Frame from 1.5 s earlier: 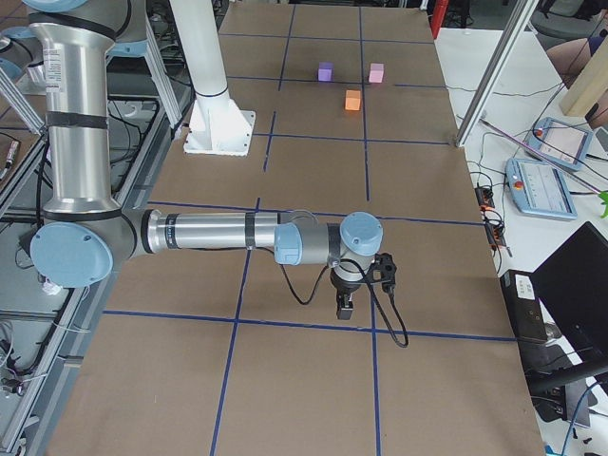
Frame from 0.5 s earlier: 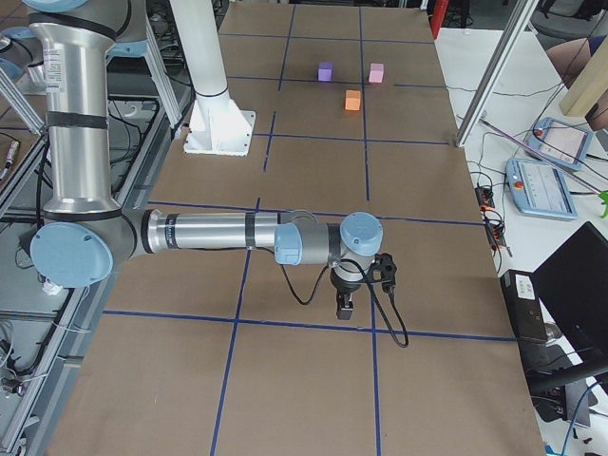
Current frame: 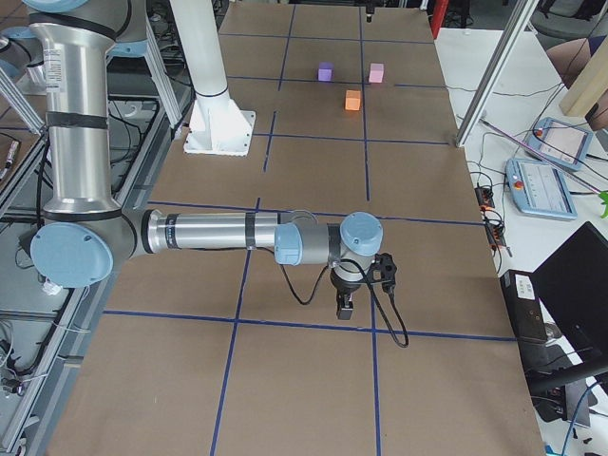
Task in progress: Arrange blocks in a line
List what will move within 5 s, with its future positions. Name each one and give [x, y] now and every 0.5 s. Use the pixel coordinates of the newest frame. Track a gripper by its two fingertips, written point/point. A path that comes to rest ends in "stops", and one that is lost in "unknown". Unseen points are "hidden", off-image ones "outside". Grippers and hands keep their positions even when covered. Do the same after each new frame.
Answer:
orange block: [352, 100] [352, 100] [352, 100] [352, 100] [352, 100] [352, 100] [352, 100] [352, 100] [353, 99] [353, 93] [353, 78]
robot's left gripper: [366, 18]/[363, 25] [363, 51]/[360, 58] [358, 68]/[354, 76] [354, 78]/[352, 87] [349, 86]/[349, 95] [348, 91]/[347, 100] [348, 93]/[348, 104] [347, 96]/[348, 107] [347, 97]/[348, 107] [350, 92]/[350, 98] [355, 74]/[355, 80]

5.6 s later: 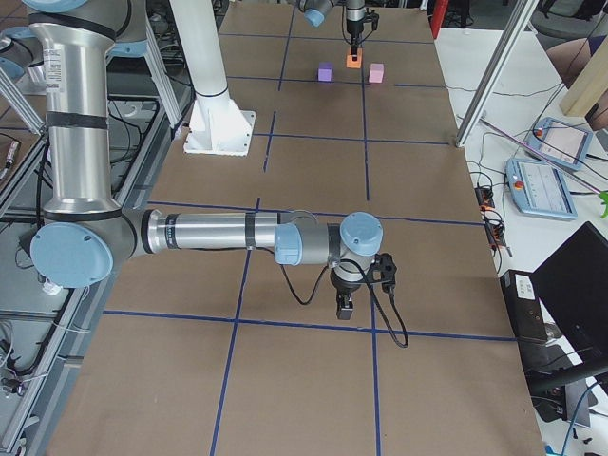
orange block: [353, 58] [353, 63] [353, 68] stops
robot's left gripper: [350, 57]/[349, 62] [345, 61]/[345, 66] [348, 67]/[348, 72] stops

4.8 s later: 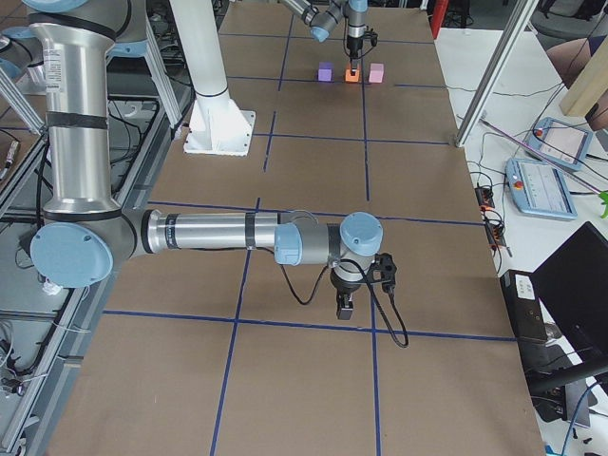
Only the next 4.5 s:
robot's left gripper: [346, 68]/[347, 77] [348, 63]/[349, 71] [352, 47]/[354, 55] [357, 31]/[356, 39] outside/[359, 8] outside outside stops

